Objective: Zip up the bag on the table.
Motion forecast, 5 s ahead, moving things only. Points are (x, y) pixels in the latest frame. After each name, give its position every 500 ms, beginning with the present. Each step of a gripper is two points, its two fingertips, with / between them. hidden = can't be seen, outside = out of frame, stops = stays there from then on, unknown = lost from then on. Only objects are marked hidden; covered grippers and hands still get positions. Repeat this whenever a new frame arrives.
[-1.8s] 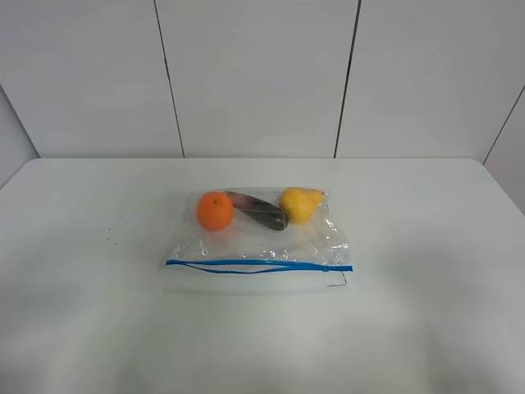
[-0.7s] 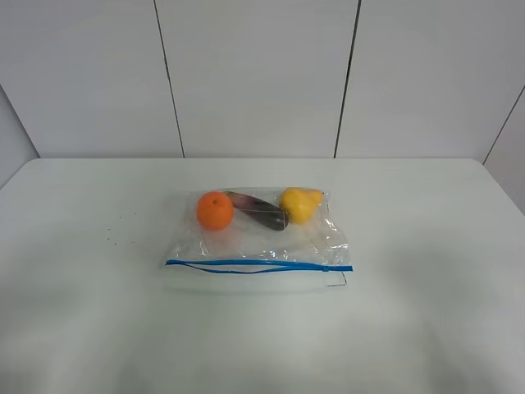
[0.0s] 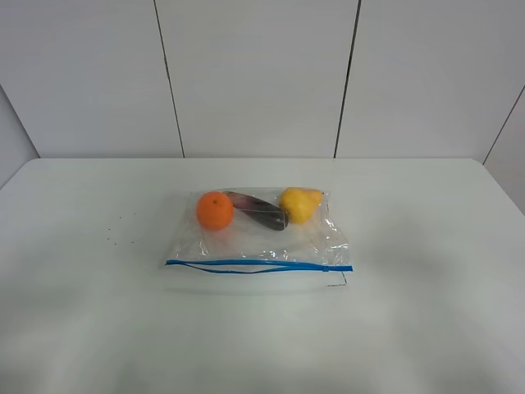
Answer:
right gripper: outside (419, 258)/(437, 267) (372, 227)/(395, 251) (370, 229)/(391, 250) (362, 234)/(382, 255) (333, 239)/(356, 257) (329, 245)/(342, 257) (332, 251)/(338, 258) stops

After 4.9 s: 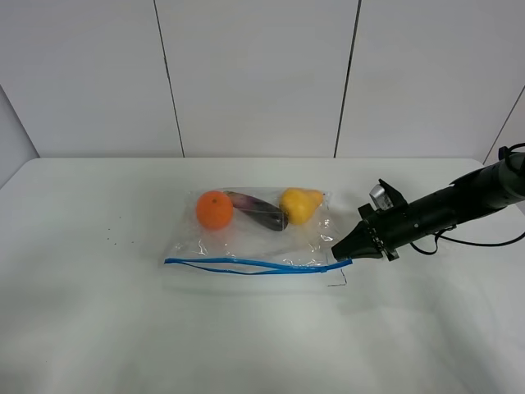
clear blue-zippered bag of produce: (258, 231) (257, 231) (257, 231) (257, 230) (257, 228) (257, 228) (258, 219) (258, 209) stops
left gripper: outside outside outside outside outside (160, 103)/(141, 148) (229, 137)/(223, 209) (302, 175)/(306, 270) (324, 208)/(321, 261) (317, 195)/(317, 247) (319, 202)/(319, 240)
right gripper: (333, 253)/(336, 257) (332, 253)/(336, 257) (331, 253)/(336, 257) (331, 251)/(334, 255) (330, 248)/(333, 253) (330, 248)/(333, 253) (332, 233)/(336, 238) (334, 218)/(338, 223) (333, 213)/(336, 218) stops

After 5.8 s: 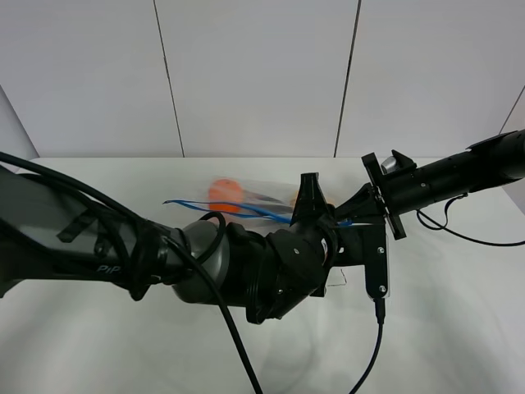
left gripper: (323, 215)/(323, 228) (322, 222)/(322, 227) (319, 223)/(319, 228) (315, 224)/(315, 229) (304, 216)/(304, 221) (292, 208)/(292, 213) (279, 208)/(279, 213) (266, 210)/(266, 215) (252, 213)/(252, 218) (237, 209)/(237, 214) (222, 203)/(222, 208)

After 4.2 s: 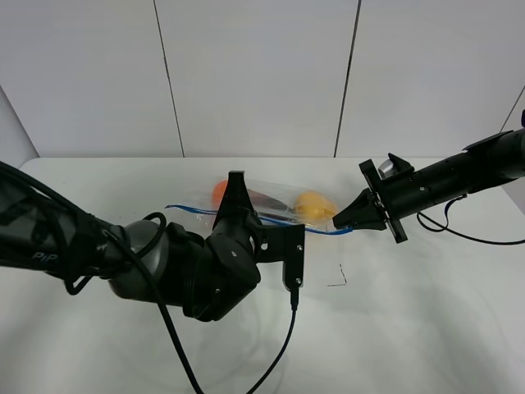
left gripper: (248, 213)/(248, 218) (233, 207)/(233, 212) (217, 201)/(217, 205) (204, 195)/(204, 200) (200, 193)/(200, 198) (197, 192)/(197, 197) (190, 184)/(195, 202) (177, 164)/(194, 216) (167, 154)/(196, 222) (181, 148)/(195, 191) (190, 121)/(187, 145)

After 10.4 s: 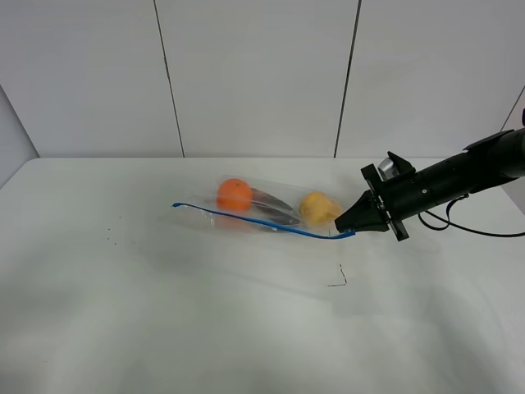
clear blue-zippered bag of produce: (268, 209) (268, 209) (268, 208) (269, 207) (271, 207) (273, 206) (275, 212) (274, 215) (274, 222) (275, 235) (275, 236)
right gripper: (336, 224)/(339, 229) (336, 224)/(339, 229) (336, 223)/(339, 228) (337, 222)/(341, 227) (339, 220)/(343, 225) (341, 218)/(345, 224) (331, 206)/(350, 228) (325, 204)/(352, 233) (357, 210)/(396, 227) (438, 209)/(500, 202) (455, 187)/(523, 176)

